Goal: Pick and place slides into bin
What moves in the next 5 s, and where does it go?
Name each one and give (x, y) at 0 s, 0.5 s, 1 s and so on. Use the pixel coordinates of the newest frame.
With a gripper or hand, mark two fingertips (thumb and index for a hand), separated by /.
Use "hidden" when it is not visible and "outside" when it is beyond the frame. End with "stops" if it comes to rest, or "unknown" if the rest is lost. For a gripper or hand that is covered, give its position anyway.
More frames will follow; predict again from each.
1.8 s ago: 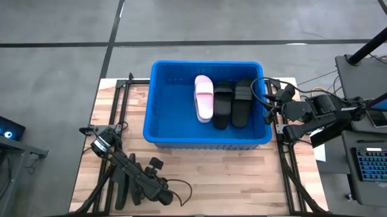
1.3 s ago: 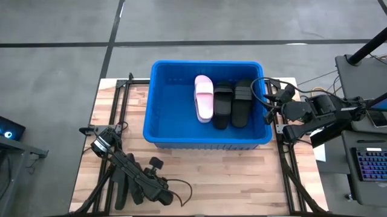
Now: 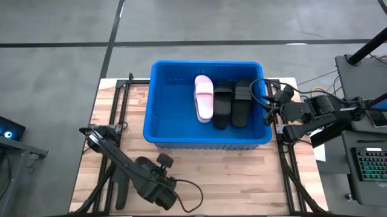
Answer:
black slide sandal: (146, 180) (161, 186) (186, 167) (203, 118) (210, 98) (202, 97) (192, 95) (187, 96) (187, 98) (187, 100) (186, 101)
human hand: outside outside outside outside outside outside outside (158, 216)/(152, 213) (164, 215)/(154, 209) (171, 212)/(155, 205) outside
robot's left gripper: (163, 176)/(163, 176) (175, 182)/(175, 182) (190, 153)/(190, 153) (205, 102)/(205, 102) (214, 82)/(214, 82) (215, 89)/(215, 89) (198, 83)/(198, 83) (192, 85)/(192, 85) (194, 87)/(194, 87) (194, 90)/(194, 90) (192, 89)/(190, 97)

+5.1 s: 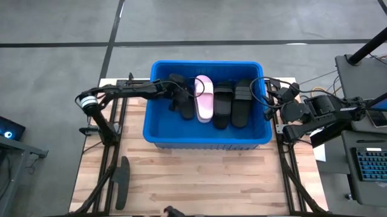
black slide sandal: (122, 183) (122, 183) (122, 183) (122, 183) (122, 183) (122, 183) (131, 184) (142, 185) (153, 186) (170, 172) (186, 158)
robot's left gripper: (191, 87)/(189, 97) (182, 76)/(187, 89) (167, 110)/(170, 114) (136, 154)/(145, 156) (118, 188)/(132, 191) (116, 203)/(129, 207) (116, 199)/(129, 203) (124, 203)/(125, 204) (147, 208)/(147, 209) (178, 166)/(177, 168) (197, 163)/(196, 165)
robot's right gripper: (262, 95)/(266, 92) (262, 95)/(266, 92) (262, 95)/(266, 92) (262, 95)/(266, 92) (262, 95)/(266, 92) (262, 96)/(265, 92) (262, 96)/(266, 92) (262, 96)/(266, 92) (259, 98)/(263, 94) (248, 114)/(246, 108) (227, 129)/(224, 117)

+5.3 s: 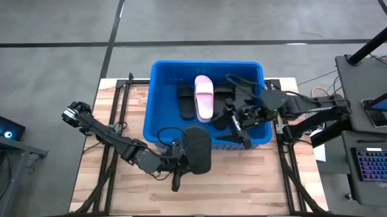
black slide sandal: (197, 150) (197, 150) (204, 141) (222, 120) (252, 133) (232, 136) (225, 134) (218, 133) (212, 132) (206, 125) (200, 119)
robot's left gripper: (198, 164)/(198, 166) (198, 163)/(198, 165) (199, 158)/(199, 163) (193, 142)/(194, 158) (167, 103)/(171, 129) (178, 94)/(193, 116) (185, 102)/(196, 126) (187, 103)/(198, 127) (184, 95)/(197, 117) (192, 93)/(197, 102) (186, 90)/(186, 90)
robot's right gripper: (217, 137)/(212, 123) (205, 146)/(198, 134) (200, 138)/(200, 137) (230, 116)/(229, 114) (275, 120)/(273, 118) (253, 117)/(251, 116) (234, 122)/(232, 122) (232, 111)/(230, 110) (229, 114)/(227, 113) (225, 112)/(223, 111) (221, 105)/(212, 100)

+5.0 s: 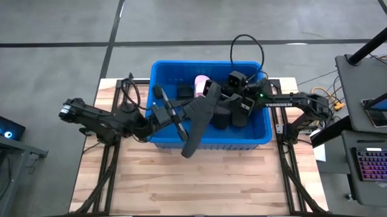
black slide sandal: (200, 119) (167, 92) (183, 95) (188, 83) (187, 93) (185, 96) (185, 97) (186, 96) (185, 98) stops
robot's left gripper: (186, 90)/(186, 90) (152, 69)/(152, 69) (173, 76)/(173, 76) (181, 67)/(181, 67) (187, 81)/(187, 81) (186, 86)/(186, 86) (185, 82)/(185, 82) (188, 81)/(189, 83) (183, 79)/(186, 90) (186, 81)/(190, 92) (198, 89)/(197, 94)
robot's right gripper: (221, 105)/(212, 100) (206, 94)/(204, 85) (227, 87)/(233, 79) (231, 91)/(236, 83) stops

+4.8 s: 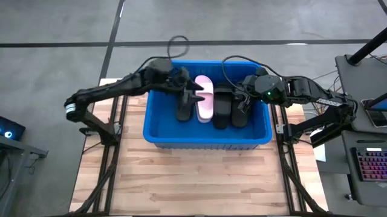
robot's left gripper: (201, 86)/(202, 96) (173, 105)/(173, 105) (146, 115)/(146, 115) (136, 116)/(136, 116) (131, 114)/(131, 114) (134, 114)/(134, 114) (135, 114)/(135, 114) (145, 119)/(145, 119) stops
robot's right gripper: (233, 92)/(238, 84) (233, 92)/(238, 84) (233, 92)/(238, 84) (225, 91)/(230, 84) (208, 105)/(209, 99) (241, 110)/(241, 110) (259, 112)/(259, 112) (251, 118)/(251, 118) stops

